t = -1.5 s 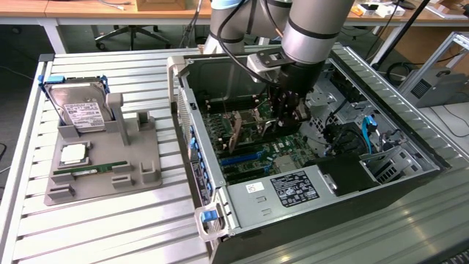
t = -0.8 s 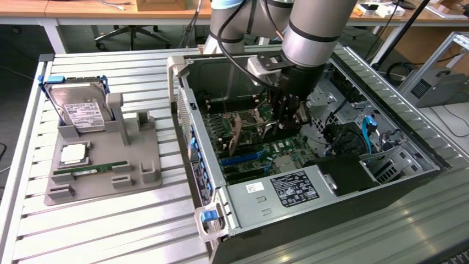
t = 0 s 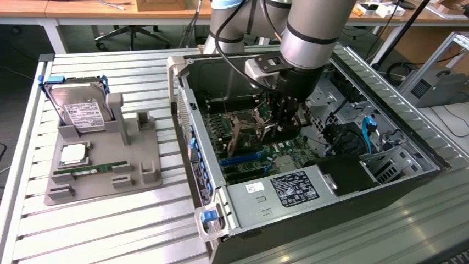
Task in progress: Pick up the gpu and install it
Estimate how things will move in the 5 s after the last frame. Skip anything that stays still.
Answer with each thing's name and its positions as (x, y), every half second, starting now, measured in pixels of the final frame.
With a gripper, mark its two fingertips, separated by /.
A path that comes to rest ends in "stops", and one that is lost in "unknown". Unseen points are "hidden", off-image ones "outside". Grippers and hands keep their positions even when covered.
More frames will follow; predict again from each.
graphics card: (265, 134) (264, 135) (263, 136) (260, 138) (256, 140) (251, 142) (248, 143) (246, 146) stops
gripper: (273, 126)/(277, 133) (273, 127)/(276, 133) (273, 129)/(276, 135) (272, 131)/(275, 137) (265, 133)/(268, 139) (259, 134)/(262, 141) (257, 135)/(259, 142) (254, 137)/(256, 143) (251, 139)/(254, 146) (250, 141)/(252, 148) (249, 142)/(252, 149)

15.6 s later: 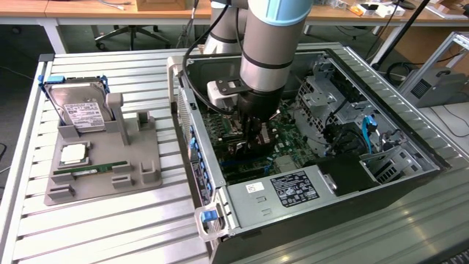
gripper: (247, 144)/(249, 150) (247, 144)/(249, 150) (246, 142)/(250, 152) (246, 141)/(251, 152) (248, 133)/(253, 145) (249, 130)/(255, 141) (260, 132)/(262, 136) (270, 132)/(270, 132) stops

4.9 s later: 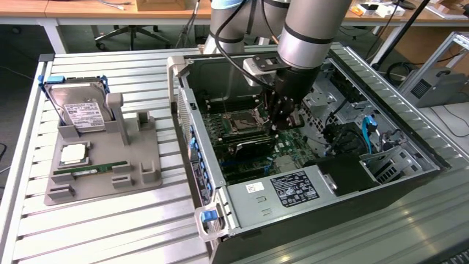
gripper: (271, 132)/(271, 132) (265, 133)/(265, 133) (254, 135)/(255, 135) (247, 135)/(247, 135) (245, 137)/(246, 137) (244, 138)/(244, 138) (242, 140)/(242, 140) stops

